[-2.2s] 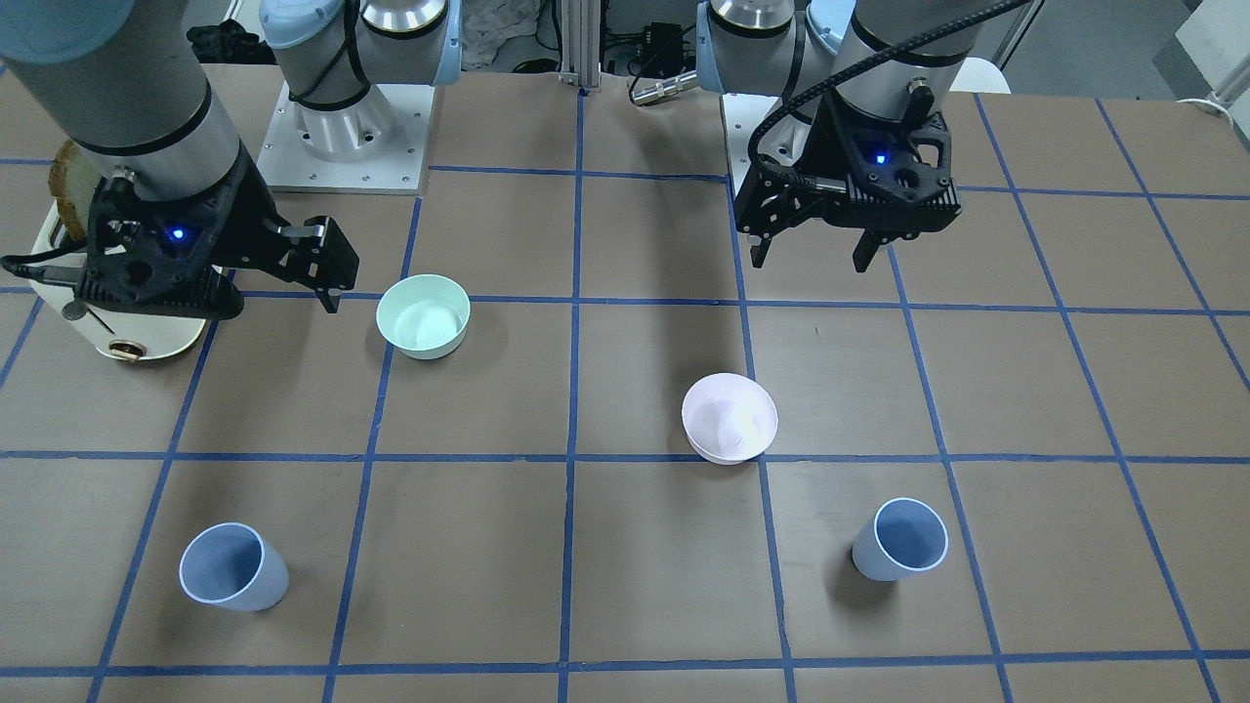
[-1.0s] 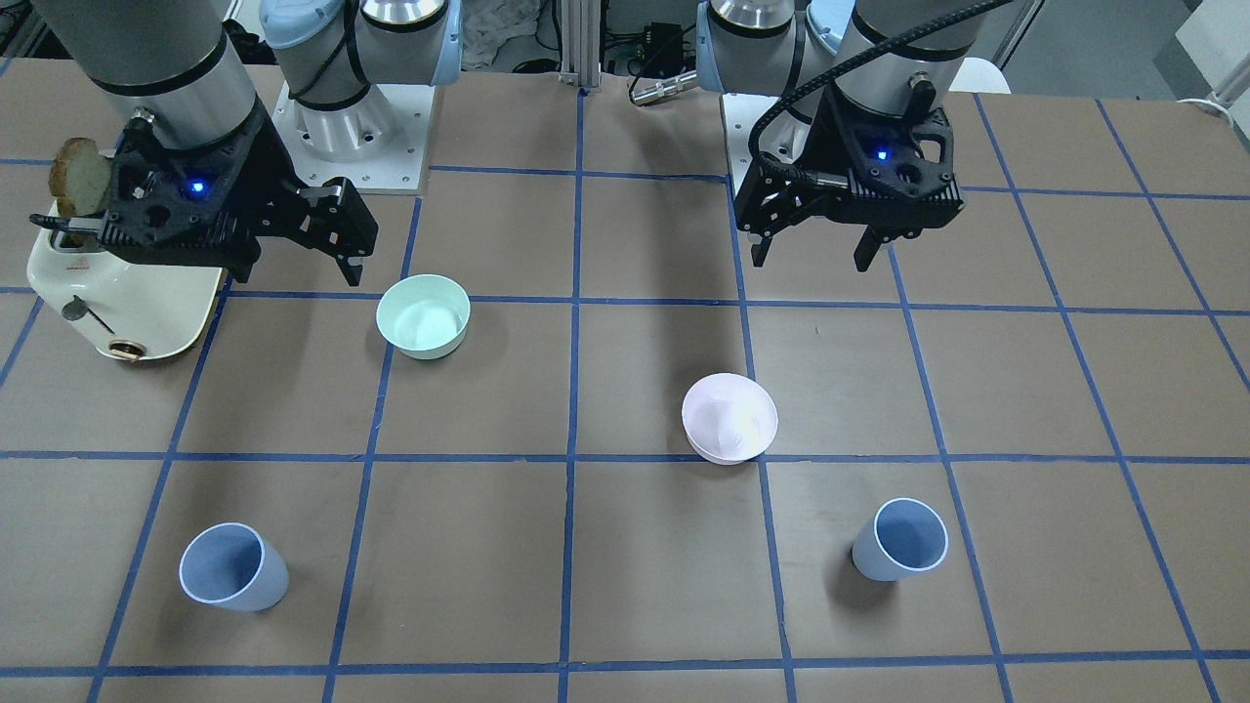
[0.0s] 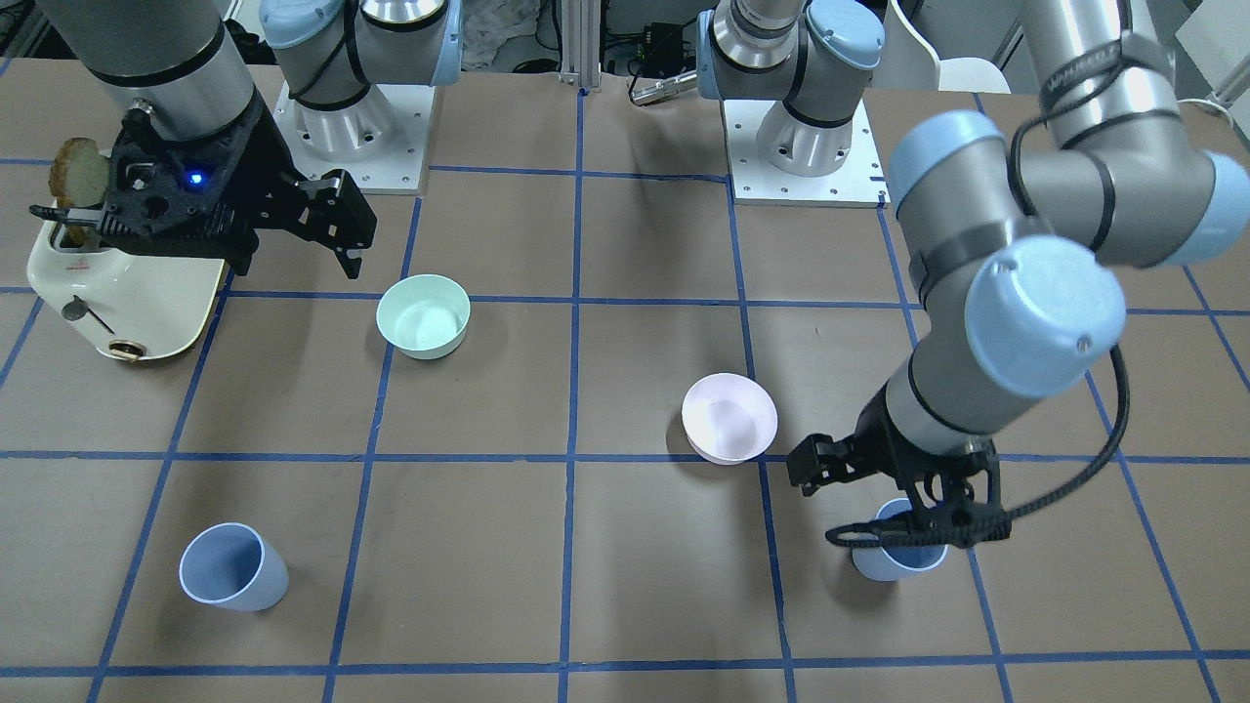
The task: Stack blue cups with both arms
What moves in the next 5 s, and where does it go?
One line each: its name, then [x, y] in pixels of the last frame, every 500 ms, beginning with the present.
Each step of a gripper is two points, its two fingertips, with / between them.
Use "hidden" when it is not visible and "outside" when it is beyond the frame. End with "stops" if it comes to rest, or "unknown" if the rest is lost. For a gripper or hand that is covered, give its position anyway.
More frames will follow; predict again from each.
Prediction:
blue cup: [900, 539] [888, 544] [875, 550] [850, 551] [725, 519] [600, 487] [572, 480] stops
blue cup: [232, 566] [232, 566] [232, 566] [232, 566] [232, 566] [232, 566] [232, 566] [232, 566] [262, 547] [324, 507] [386, 466]
robot's left gripper: [895, 477]/[810, 484] [894, 531]/[832, 539] [866, 543]/[855, 545] [820, 551]/[817, 552] [625, 520]/[621, 521] [548, 479]/[544, 479] [561, 472]/[521, 474] [671, 417]/[576, 419] [792, 272]/[695, 272] [834, 258]/[741, 254] [851, 268]/[756, 266]
robot's right gripper: [353, 272]/[252, 268] [341, 273]/[240, 268] [328, 276]/[227, 270] [216, 310]/[111, 298] [129, 451]/[25, 441] [164, 536]/[70, 532] [203, 541]/[117, 539] [215, 551]/[134, 548] [213, 548]/[174, 547] [192, 539]/[187, 538] [289, 474]/[284, 473]

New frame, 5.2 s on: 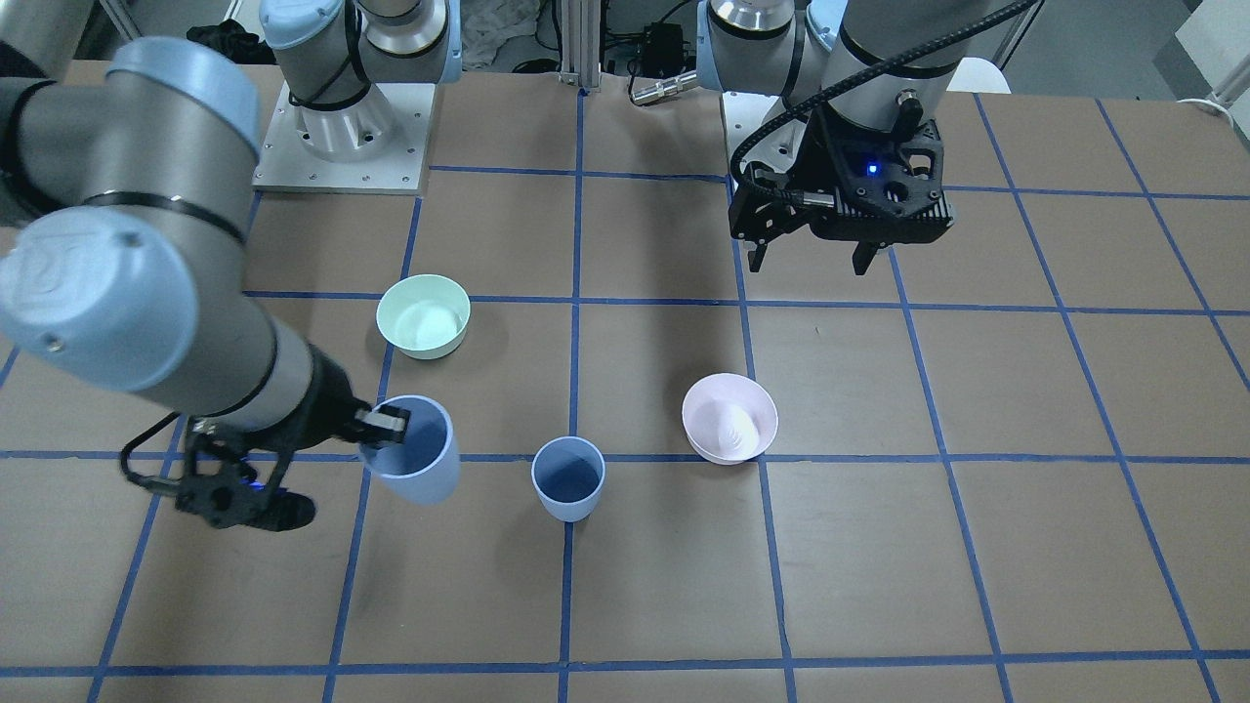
blue cup: [412, 449] [469, 442] [525, 436] [576, 431] [572, 442] [568, 454] stops
robot's right gripper: [371, 438]/[366, 437] [517, 385]/[513, 384] [542, 395]/[538, 394] [544, 411]/[540, 410] [543, 414]/[539, 413] [555, 425]/[507, 409] [448, 434]/[355, 408] [347, 387]/[249, 364] [334, 337]/[239, 314] stops

